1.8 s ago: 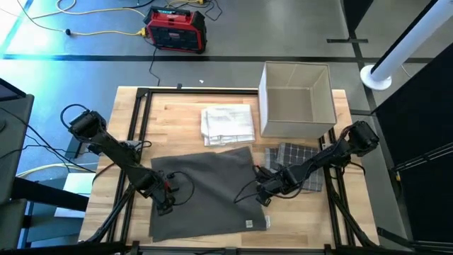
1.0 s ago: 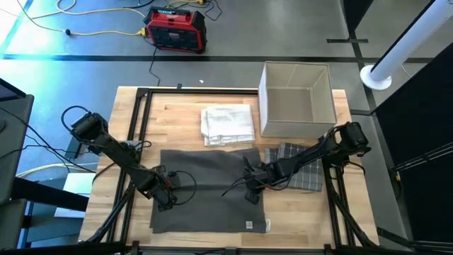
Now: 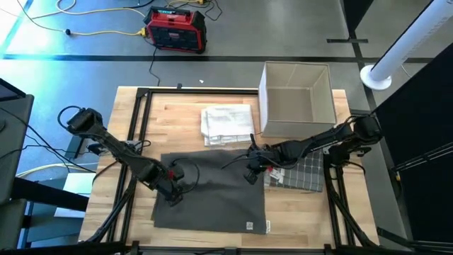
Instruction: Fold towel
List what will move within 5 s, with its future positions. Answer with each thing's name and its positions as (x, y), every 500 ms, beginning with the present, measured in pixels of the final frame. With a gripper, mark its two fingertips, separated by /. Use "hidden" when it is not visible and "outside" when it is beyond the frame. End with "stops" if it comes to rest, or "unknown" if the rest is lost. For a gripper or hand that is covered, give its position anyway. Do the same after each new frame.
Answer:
dark gray towel: (211, 192) (209, 191) (207, 189) (205, 188) (206, 188) (208, 187) (208, 187) (209, 187) (211, 192) (213, 197) (214, 200)
left gripper: (182, 186)/(182, 183) (182, 182)/(182, 178) (183, 178)/(183, 174) (183, 167)/(183, 164) (180, 155)/(180, 151) (180, 153)/(180, 149) (180, 158)/(180, 154) (179, 172)/(179, 168) (178, 169)/(178, 165) (177, 166)/(176, 162) (176, 164)/(176, 161)
right gripper: (247, 169)/(248, 165) (247, 170)/(247, 166) (246, 171)/(247, 167) (246, 171)/(246, 168) (244, 160)/(245, 157) (249, 161)/(250, 158) (251, 171)/(252, 166) (250, 186)/(251, 181) (253, 177)/(254, 170) (256, 169)/(258, 159) (255, 164)/(256, 152)

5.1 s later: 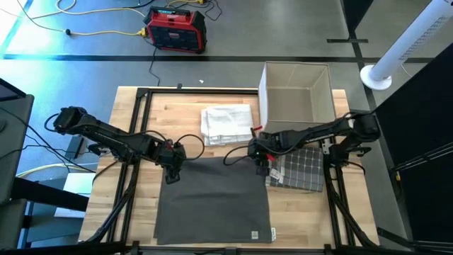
dark gray towel: (214, 200) (214, 200) (214, 200) (213, 199) (212, 198) (212, 175) (212, 185) (212, 194) (212, 196) (212, 196) (211, 191)
left gripper: (176, 164)/(176, 161) (176, 164)/(176, 161) (174, 160)/(178, 155) (173, 160)/(180, 159) (171, 160)/(183, 162) (178, 141)/(181, 140) (174, 164)/(176, 161) (171, 189)/(173, 187) (172, 193)/(173, 190) (178, 187)/(178, 183) (182, 184)/(181, 181)
right gripper: (253, 164)/(255, 152) (253, 162)/(254, 157) (253, 161)/(254, 158) (254, 160)/(255, 157) (255, 159)/(256, 156) (259, 145)/(259, 142) (260, 181)/(261, 179) (260, 211)/(261, 208) (259, 215)/(260, 212) (255, 201)/(256, 198) (250, 180)/(250, 176)

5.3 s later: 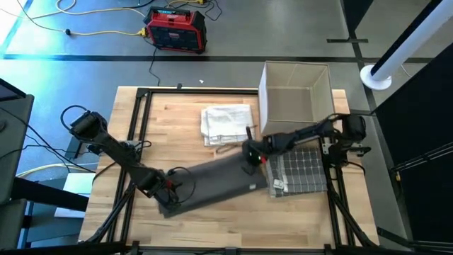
dark gray towel: (211, 183) (216, 178) (214, 179) (212, 180) (214, 179) (212, 173) (213, 172) (214, 173) (213, 172) stops
left gripper: (180, 186)/(179, 183) (179, 198)/(178, 194) (171, 202)/(169, 194) (162, 207)/(159, 195) (166, 197)/(165, 192) (181, 187)/(179, 184) (192, 186)/(191, 183) (195, 186)/(194, 183) (194, 182)/(193, 179) (196, 179)/(195, 177) (195, 178)/(194, 176)
right gripper: (247, 161)/(247, 158) (246, 159)/(246, 156) (247, 158)/(247, 154) (248, 157)/(248, 152) (247, 157)/(247, 153) (229, 157)/(229, 154) (211, 161)/(211, 158) (207, 162)/(207, 159) (211, 159)/(211, 155) (223, 164)/(224, 161) (233, 171)/(233, 167)

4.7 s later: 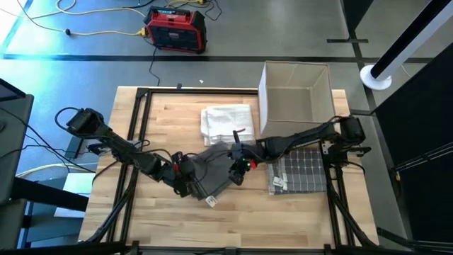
dark gray towel: (210, 171) (210, 174) (211, 179) (207, 180) (187, 180) (171, 174) (165, 178) stops
white towel: (227, 125) (227, 125) (227, 125) (227, 125) (227, 125) (227, 125) (227, 125) (227, 125) (227, 136) (227, 163) (226, 173)
left gripper: (197, 178)/(196, 176) (194, 178)/(193, 176) (199, 180)/(198, 177) (202, 181)/(202, 178) (184, 182)/(184, 179) (170, 178)/(170, 175) (165, 180)/(165, 177) (170, 178)/(170, 175) (174, 177)/(174, 174) (174, 178)/(174, 174) (177, 174)/(177, 171)
right gripper: (230, 169)/(231, 166) (234, 172)/(235, 169) (239, 173)/(240, 169) (247, 161)/(247, 158) (249, 161)/(249, 159) (249, 161)/(250, 158) (241, 151)/(242, 148) (228, 135)/(229, 132) (224, 139)/(224, 136) (223, 167)/(224, 164) (224, 168)/(224, 165)

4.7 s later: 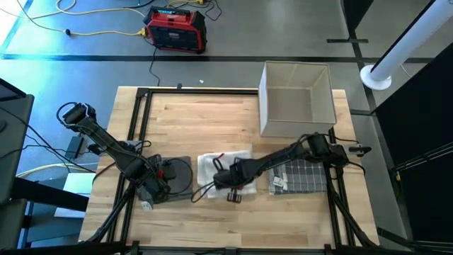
left gripper: (174, 178)/(174, 174) (179, 172)/(179, 169) (183, 166)/(183, 163) (181, 161)/(181, 159) (181, 157)/(181, 155) (181, 158)/(181, 155) (176, 157)/(176, 155) stops
right gripper: (223, 178)/(224, 174) (224, 162)/(225, 159) (232, 150)/(233, 147) (265, 152)/(265, 150) (281, 161)/(281, 159) (288, 165)/(288, 163) (294, 165)/(294, 163) (293, 167)/(293, 165) stops

